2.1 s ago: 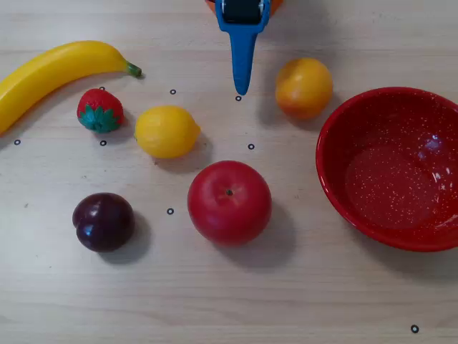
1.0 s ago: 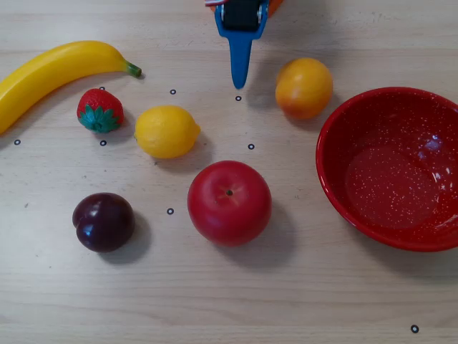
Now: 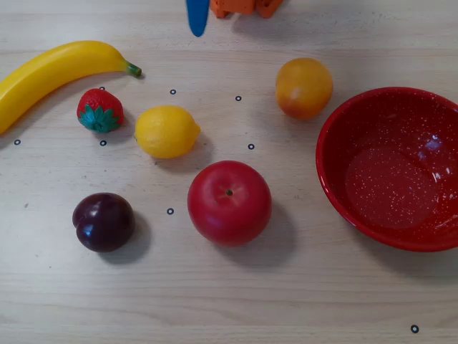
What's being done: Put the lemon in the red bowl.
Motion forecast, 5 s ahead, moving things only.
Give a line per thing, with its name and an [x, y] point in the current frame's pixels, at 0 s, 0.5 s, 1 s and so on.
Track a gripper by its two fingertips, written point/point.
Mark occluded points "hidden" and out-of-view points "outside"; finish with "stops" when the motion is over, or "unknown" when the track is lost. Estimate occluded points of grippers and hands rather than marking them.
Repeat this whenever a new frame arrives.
blue robot gripper: [198, 35]/[198, 33] [184, 75]/[182, 58] [170, 114]/[166, 84] [158, 152]/[152, 105] [155, 182]/[149, 109] [165, 203]/[155, 114] [167, 208]/[155, 115] [167, 209]/[155, 116] [167, 206]/[155, 115] [170, 200]/[155, 115] [171, 193]/[155, 115]

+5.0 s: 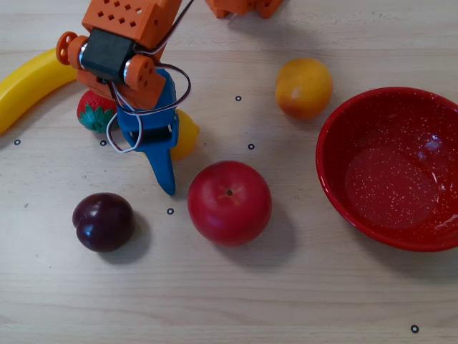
yellow lemon: [167, 134] [168, 134] [169, 135] [171, 127] [228, 86] [286, 45] [332, 76] [377, 124] [421, 173] [427, 180] [429, 178]
blue robot gripper: [171, 193]/[155, 115] [169, 184]/[154, 112] [166, 174]/[153, 110] [170, 165]/[157, 107] [228, 127]/[220, 80] [285, 89]/[283, 52] [343, 107]/[322, 76] [400, 139]/[356, 112] [457, 171]/[389, 148] [346, 113]/[341, 111] [258, 81]/[257, 77]

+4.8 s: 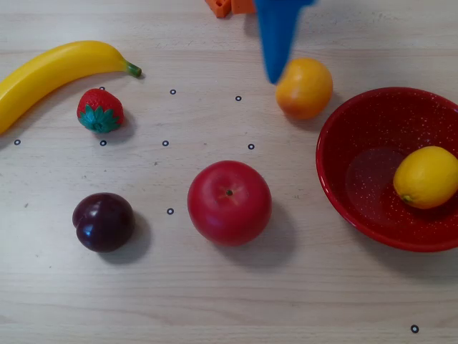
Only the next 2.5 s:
blue robot gripper: [274, 82]/[273, 79] [235, 78]/[235, 75] [239, 86]/[239, 83] [244, 94]/[244, 90] stops

